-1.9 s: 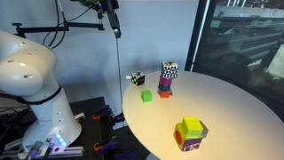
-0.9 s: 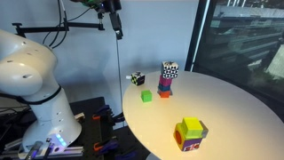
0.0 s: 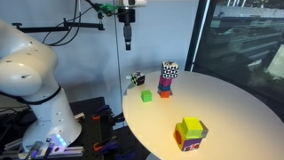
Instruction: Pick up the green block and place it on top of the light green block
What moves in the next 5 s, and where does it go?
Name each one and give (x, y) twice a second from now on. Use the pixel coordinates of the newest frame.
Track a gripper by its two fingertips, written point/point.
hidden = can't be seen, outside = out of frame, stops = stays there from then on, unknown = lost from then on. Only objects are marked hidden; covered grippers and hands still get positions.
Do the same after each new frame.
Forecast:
black robot gripper: (128, 50)/(128, 46) (134, 59)/(134, 54) (138, 68)/(137, 63) (142, 77)/(140, 71) (145, 85)/(143, 78) (145, 86)/(144, 80) (146, 88)/(145, 82) (146, 90)/(146, 84) (147, 94)/(146, 88) (147, 97)/(146, 91) (148, 99)/(146, 94)

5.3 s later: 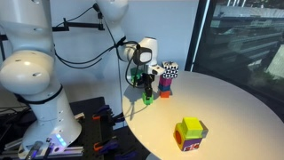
green block: (148, 99) (150, 98) (154, 96) (158, 94) (166, 92) (173, 92) (177, 96) (182, 102) (187, 109) (192, 111) (194, 115)
black robot gripper: (149, 100)/(147, 96) (150, 99)/(149, 95) (154, 97)/(154, 93) (158, 95)/(159, 91) (165, 93)/(167, 89) (170, 93)/(174, 89) (175, 98)/(180, 92) (179, 104)/(185, 98) (183, 110)/(191, 104) (187, 112)/(196, 106) (190, 117)/(198, 110)

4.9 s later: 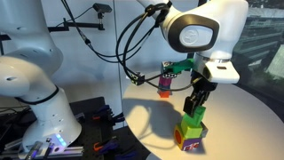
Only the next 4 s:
black robot gripper: (190, 116)/(198, 110) (190, 120)/(199, 111) (185, 118)/(200, 108) (180, 109)/(192, 99) (173, 101)/(183, 92) (166, 95)/(174, 88) (160, 90)/(165, 84) (159, 87)/(159, 78) (159, 84)/(154, 74)

